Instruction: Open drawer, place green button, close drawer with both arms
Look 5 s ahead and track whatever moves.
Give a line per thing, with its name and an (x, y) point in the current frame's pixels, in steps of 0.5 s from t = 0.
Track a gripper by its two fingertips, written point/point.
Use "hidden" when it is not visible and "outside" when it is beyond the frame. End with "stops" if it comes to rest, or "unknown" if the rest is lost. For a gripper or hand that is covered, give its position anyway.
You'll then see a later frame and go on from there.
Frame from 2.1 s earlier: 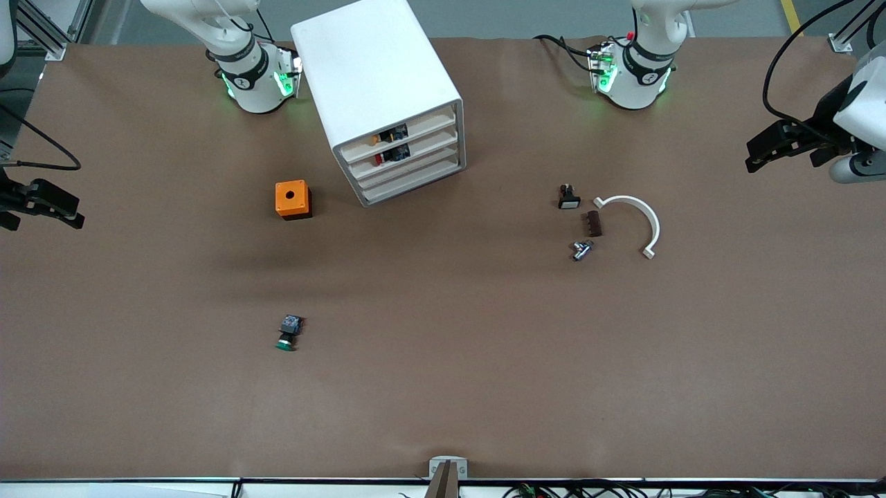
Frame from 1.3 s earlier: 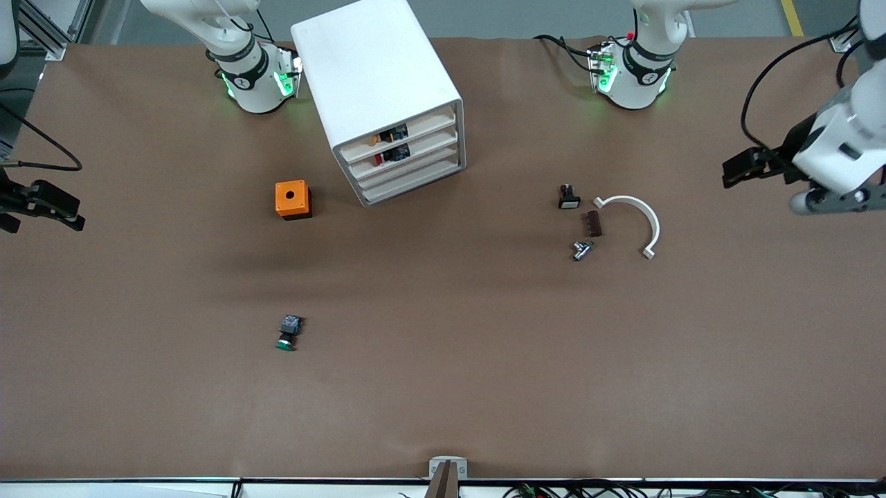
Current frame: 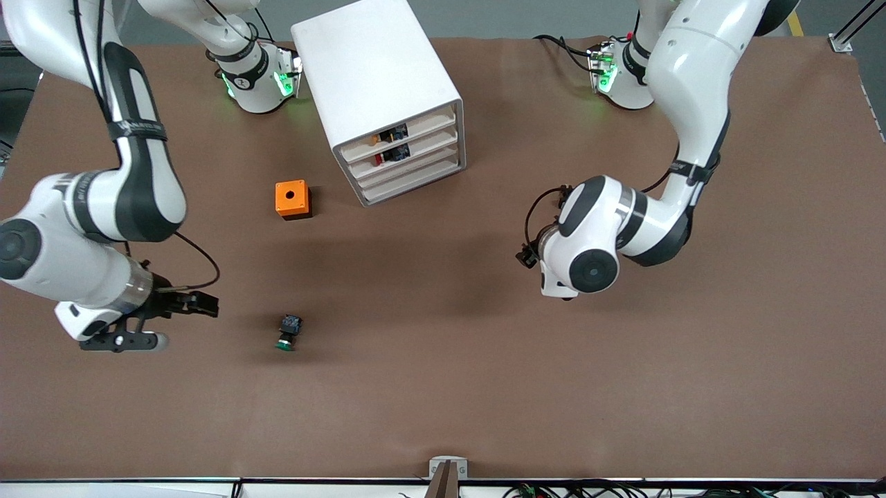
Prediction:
green push button: (289, 332) (289, 332) (289, 332) (289, 332) (287, 328) (277, 313) (284, 298) (307, 280) (370, 246) (409, 224) (417, 221)
white cabinet drawer: (403, 152) (403, 152) (403, 152) (403, 152) (403, 152) (403, 152) (407, 162) (415, 181) (420, 194) stops
robot's left gripper: (525, 246)/(555, 220) (496, 233)/(514, 202) (471, 216)/(482, 184) (452, 201)/(449, 174) (433, 184)/(428, 166) (423, 168)/(420, 157) (421, 165)/(420, 161) (439, 210)/(438, 206) (444, 228)/(442, 219) (469, 262)/(462, 233) (515, 283)/(507, 247)
robot's right gripper: (173, 314)/(216, 313) (240, 321)/(276, 333) (266, 328)/(297, 342) (281, 325)/(297, 333) (282, 322)/(296, 328) (271, 306)/(286, 315) (277, 288)/(290, 299) (307, 268)/(320, 282) (371, 229)/(382, 245) (413, 209)/(420, 225) (419, 210)/(426, 224)

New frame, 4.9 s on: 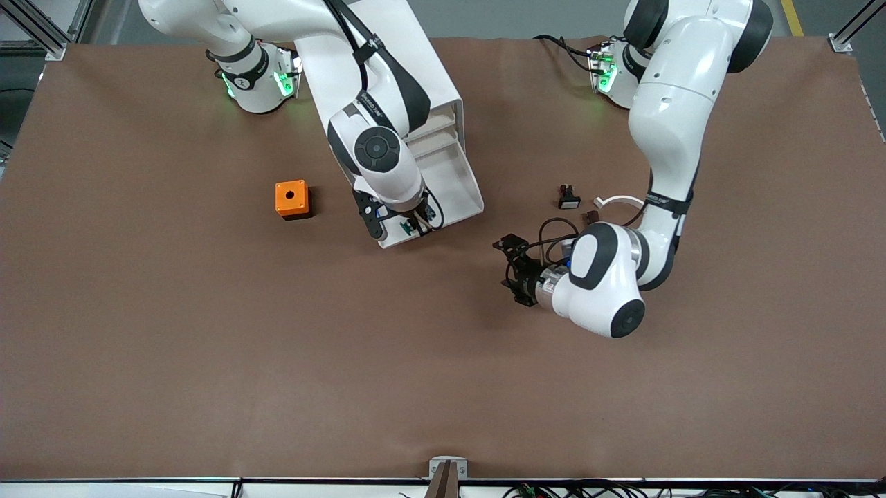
green push button: (417, 221) (417, 221) (417, 221) (417, 221) (415, 218) (411, 208) (407, 199) (403, 188) (399, 176) stops
white cabinet drawer: (421, 195) (421, 195) (421, 195) (421, 195) (419, 191) (415, 182) (411, 173) (408, 165) (405, 157) stops
robot's left gripper: (502, 279)/(494, 245) (541, 294)/(539, 255) (559, 306)/(579, 270) (535, 295)/(568, 274) (455, 256)/(491, 247) (434, 241)/(469, 233) (418, 213)/(452, 206) (406, 189)/(439, 181) (409, 200)/(443, 190) (490, 274)/(525, 256) (602, 296)/(640, 275)
robot's right gripper: (418, 211)/(425, 225) (415, 209)/(424, 229) (366, 230)/(381, 267) (253, 259)/(284, 288) (138, 256)/(176, 273) (58, 222)/(107, 229) (58, 211)/(111, 214) (57, 202)/(110, 205) (53, 194)/(109, 196) stops

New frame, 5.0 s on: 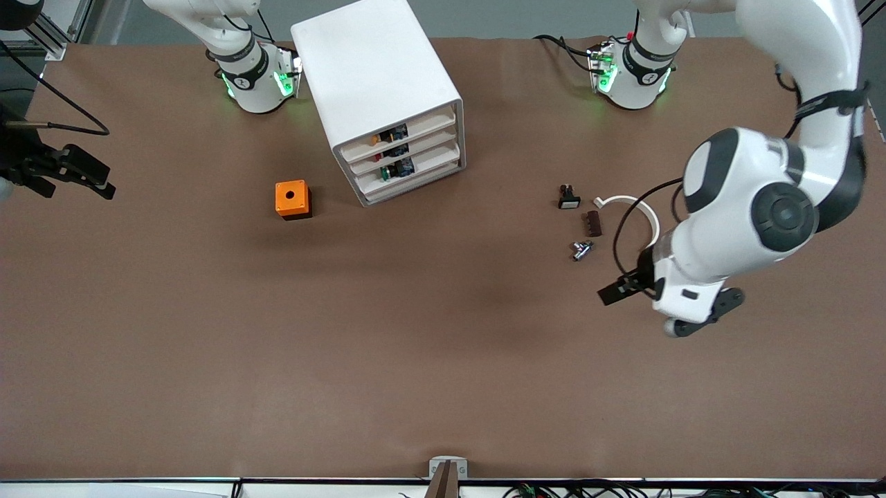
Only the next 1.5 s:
robot's left gripper: (604, 296)/(643, 274) (697, 264)/(742, 242) (740, 205)/(795, 194) (745, 157)/(802, 148)

